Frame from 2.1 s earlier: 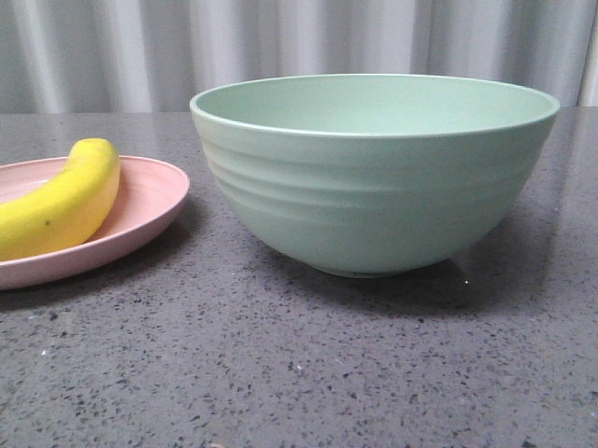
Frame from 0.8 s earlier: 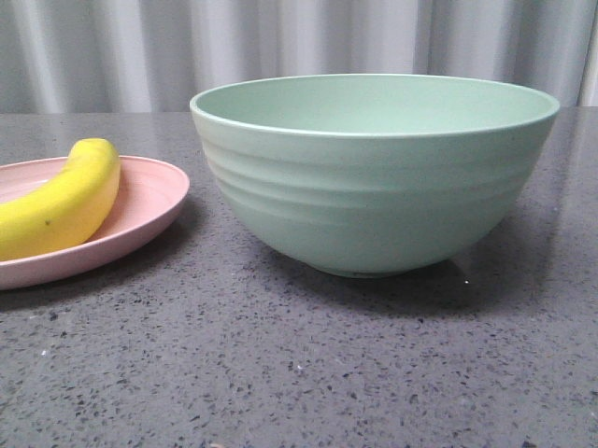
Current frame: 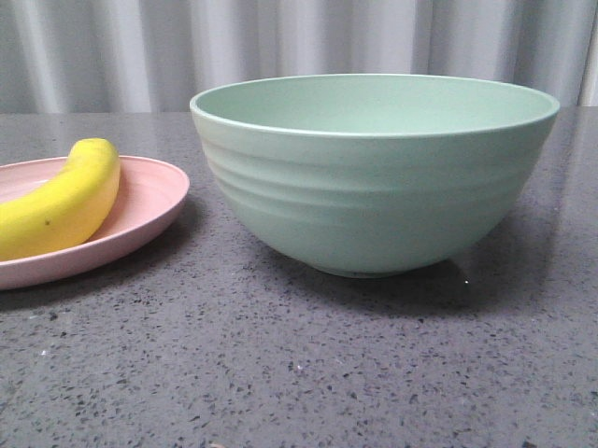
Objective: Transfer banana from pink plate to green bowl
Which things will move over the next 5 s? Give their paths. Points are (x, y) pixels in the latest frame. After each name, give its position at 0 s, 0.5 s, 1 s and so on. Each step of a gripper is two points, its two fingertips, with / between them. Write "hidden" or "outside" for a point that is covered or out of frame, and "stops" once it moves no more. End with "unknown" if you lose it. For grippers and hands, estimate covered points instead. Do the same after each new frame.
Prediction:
yellow banana: (50, 209) (50, 209) (50, 209) (50, 209) (50, 209) (50, 209) (50, 209) (51, 198) (52, 144) (53, 90) (71, 47)
left black gripper: outside outside outside outside outside outside outside (77, 182)/(16, 176) (86, 131)/(27, 125) (95, 81)/(38, 74) (122, 38)/(67, 31)

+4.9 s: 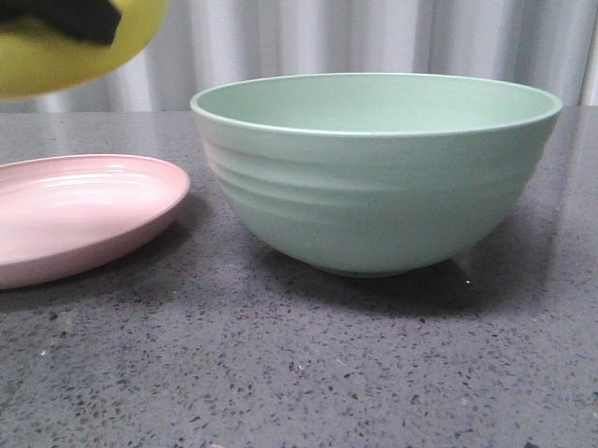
yellow banana: (54, 47) (138, 47) (179, 56) (185, 59) (211, 65) (372, 63) (378, 104) (385, 133) stops
left black gripper: (103, 40)/(47, 34) (200, 29)/(148, 22) (256, 37)/(198, 26) (262, 39)/(204, 28) (275, 17)/(198, 21) outside outside outside outside outside outside
right black gripper: outside outside outside (313, 2)/(336, 17) (322, 0)/(353, 7) outside outside (372, 0)/(436, 12) outside outside outside

